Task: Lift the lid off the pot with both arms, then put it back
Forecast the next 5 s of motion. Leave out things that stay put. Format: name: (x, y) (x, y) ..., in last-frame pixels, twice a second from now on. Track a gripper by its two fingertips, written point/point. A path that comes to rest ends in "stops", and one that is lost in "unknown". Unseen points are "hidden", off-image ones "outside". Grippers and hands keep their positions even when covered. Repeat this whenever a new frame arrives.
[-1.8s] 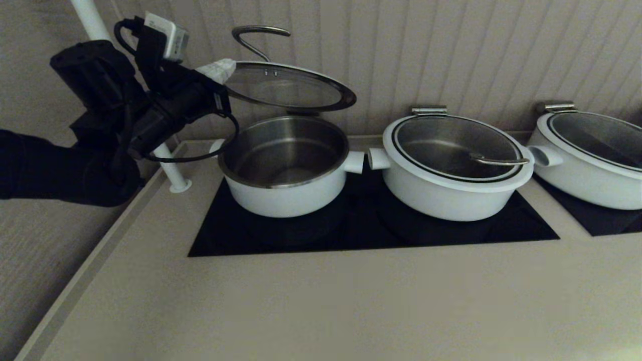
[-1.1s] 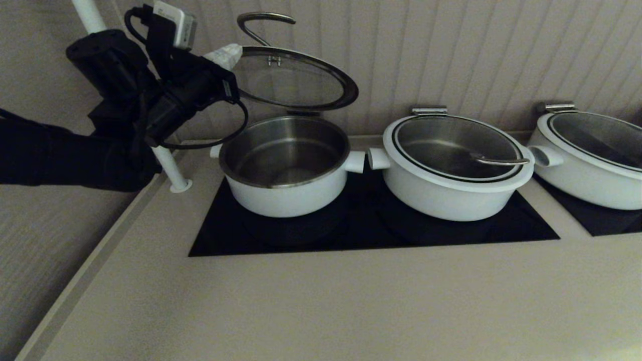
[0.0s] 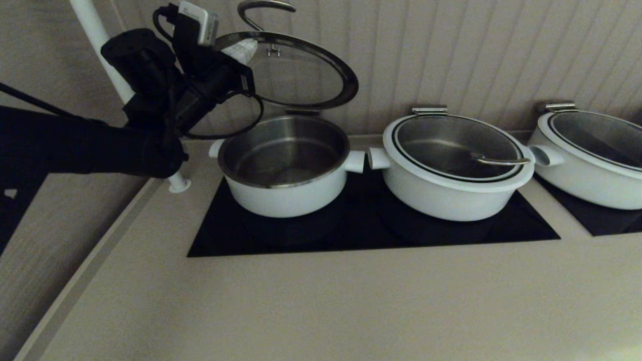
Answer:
robot's left gripper: (252, 44)/(254, 45) (250, 31)/(251, 31) (249, 28)/(251, 28) (246, 44)/(247, 45) (234, 47)/(236, 47) (212, 14)/(214, 14) outside outside (236, 2)/(237, 3) (240, 15)/(242, 16) (241, 22)/(243, 22)

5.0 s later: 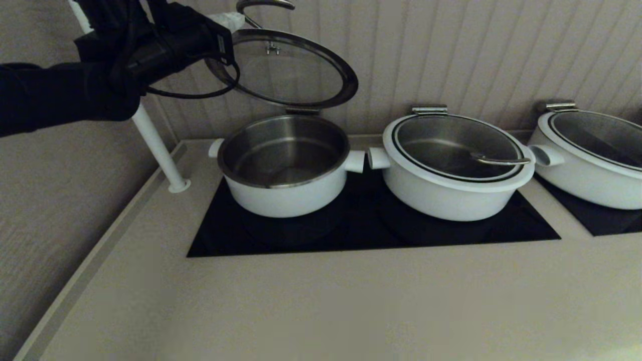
glass pot lid with white rim: (282, 68) (281, 75) (281, 81) (280, 87) (280, 92) (280, 97) (280, 102) (280, 108) stops
robot's left gripper: (241, 22)/(243, 22) (241, 36)/(242, 37) (237, 47)/(239, 48) (236, 52)/(237, 53) (236, 68)/(238, 69) (235, 80)/(237, 80) (234, 91)/(235, 92) (233, 109)/(234, 109) (234, 113)/(236, 113) (231, 104)/(232, 105) (231, 84)/(232, 85)

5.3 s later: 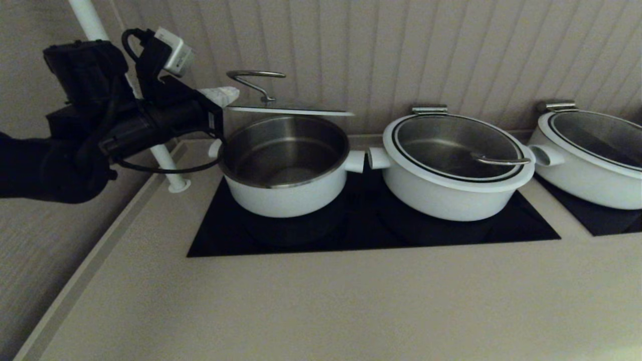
glass pot lid with white rim: (280, 108) (280, 111) (280, 118) (281, 126) (282, 130) (282, 135) (283, 140) (284, 144) (285, 148) stops
robot's left gripper: (236, 91)/(237, 92) (241, 99)/(243, 100) (242, 115)/(243, 115) (240, 131)/(242, 131) (241, 137)/(243, 137) (243, 145)/(244, 146) (246, 156)/(247, 157) (247, 164)/(248, 164) (249, 175)/(250, 176) (250, 181)/(251, 182) (249, 184)/(251, 184)

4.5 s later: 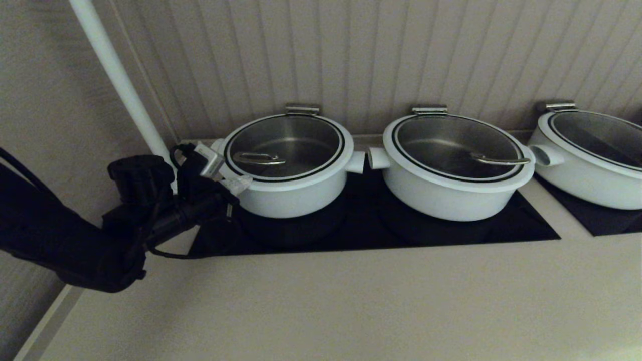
robot's left gripper: (250, 182)/(251, 183) (249, 184)/(251, 184) (246, 184)/(247, 185) (227, 178)/(229, 179) (199, 185)/(200, 186) (156, 214)/(158, 215) (113, 264)/(115, 264) (59, 348)/(62, 349) outside outside outside

